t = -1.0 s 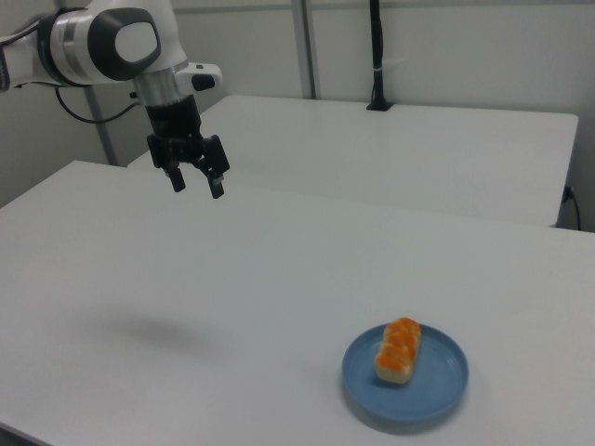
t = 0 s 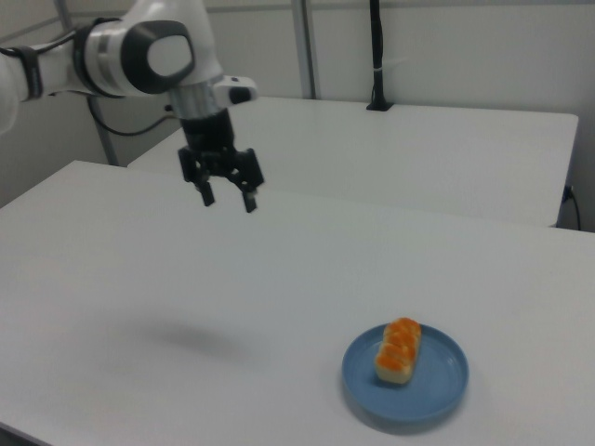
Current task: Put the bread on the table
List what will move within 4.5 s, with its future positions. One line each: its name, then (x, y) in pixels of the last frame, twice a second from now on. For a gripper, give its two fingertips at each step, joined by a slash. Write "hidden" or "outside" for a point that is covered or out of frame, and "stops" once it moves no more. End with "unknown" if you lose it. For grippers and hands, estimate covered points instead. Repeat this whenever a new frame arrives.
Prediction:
bread with orange top: (398, 350) (398, 350) (397, 350) (396, 351) (394, 349) (391, 339) (339, 319) (275, 296) (211, 273) (201, 269)
gripper: (250, 210)/(212, 204) (353, 253)/(309, 246) (406, 314)/(359, 304) (418, 344)/(376, 334) (412, 354)/(382, 347) (406, 346)/(387, 341) (339, 282)/(322, 280) (229, 245)/(216, 243) (208, 267)/(190, 263) (220, 232)/(191, 225)

